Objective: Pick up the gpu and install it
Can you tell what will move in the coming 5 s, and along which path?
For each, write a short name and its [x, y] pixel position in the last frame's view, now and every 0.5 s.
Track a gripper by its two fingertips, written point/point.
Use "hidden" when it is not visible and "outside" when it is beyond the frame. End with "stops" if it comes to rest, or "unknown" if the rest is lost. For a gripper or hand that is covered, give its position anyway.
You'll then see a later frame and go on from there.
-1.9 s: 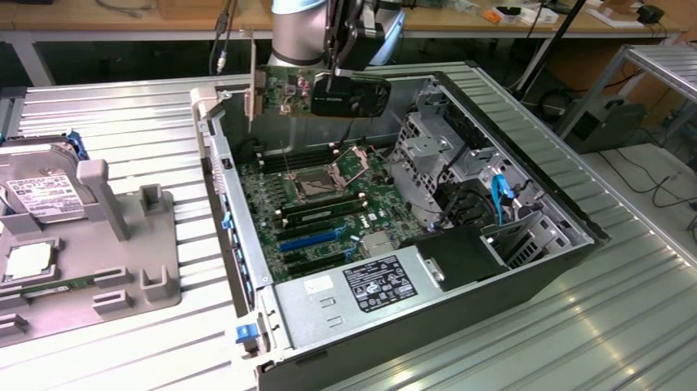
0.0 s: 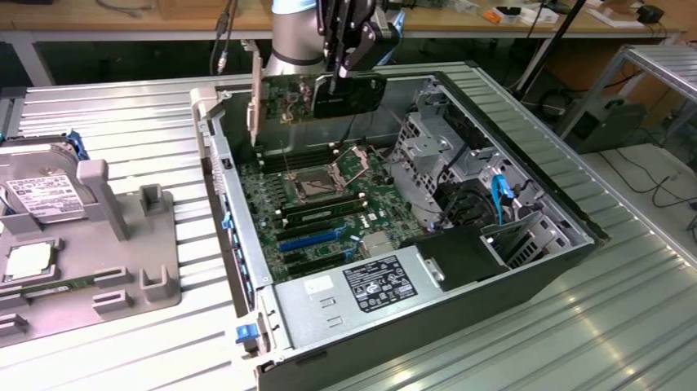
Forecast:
graphics card with black fan: [317, 97] [324, 98] [325, 101] [326, 101] [325, 102] [325, 107] [324, 111] [323, 113] [323, 114] [322, 119] [322, 121]
gripper: [330, 80]/[337, 89] [338, 80]/[344, 88] [338, 82]/[344, 90] [338, 83]/[344, 92] [338, 84]/[343, 93] [337, 88]/[343, 97] [337, 92]/[342, 100] [336, 95]/[342, 104] [336, 96]/[341, 104] [335, 100]/[341, 108] [335, 103]/[340, 111]

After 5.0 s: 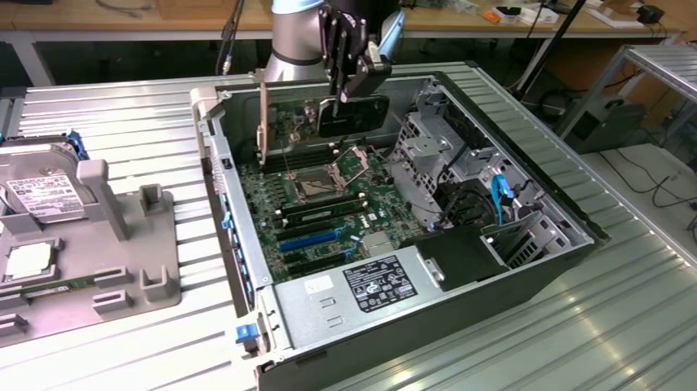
graphics card with black fan: [322, 121] [322, 123] [321, 125] [321, 125] [321, 125] [319, 125] [321, 127] [324, 133] [326, 139] [325, 147] [324, 153]
gripper: [335, 103]/[340, 111] [334, 105]/[340, 114] [334, 106]/[339, 115] [334, 106]/[339, 115] [334, 106]/[339, 115] [333, 106]/[338, 114] [334, 108]/[339, 116] [336, 112]/[342, 121] [340, 119]/[346, 128] [340, 123]/[345, 132] [337, 135]/[342, 145]

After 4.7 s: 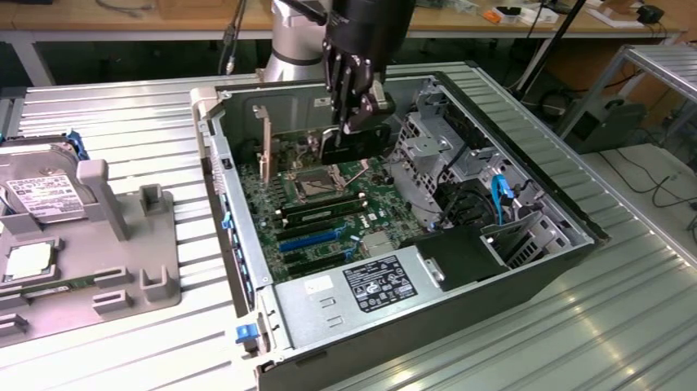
graphics card with black fan: [325, 150] [324, 155] [323, 161] [322, 166] [322, 170] [322, 174] [322, 179] [322, 183] [321, 188] [321, 192] [320, 195]
gripper: [338, 129]/[344, 138] [336, 139]/[341, 148] [334, 144]/[339, 154] [335, 147]/[340, 156] [335, 152]/[340, 162] [334, 158]/[339, 168] [334, 161]/[339, 170] [334, 165]/[338, 175] [333, 171]/[338, 180] [332, 175]/[337, 185] [333, 178]/[338, 188]

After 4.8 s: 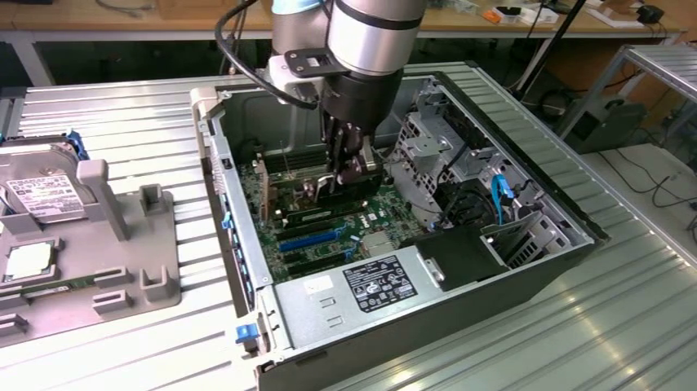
graphics card with black fan: [320, 194] [320, 197] [319, 199] [318, 204] [316, 207] [315, 209] [313, 211] [312, 213] [311, 215] [309, 218] [307, 220]
gripper: [333, 177]/[337, 187] [333, 179]/[338, 188] [333, 181]/[338, 191] [331, 187]/[336, 197] [329, 193]/[333, 203] [327, 194]/[332, 204] [326, 197]/[330, 207] [326, 198]/[330, 208] [324, 200]/[328, 210] [321, 205]/[325, 214] [318, 209]/[322, 219]

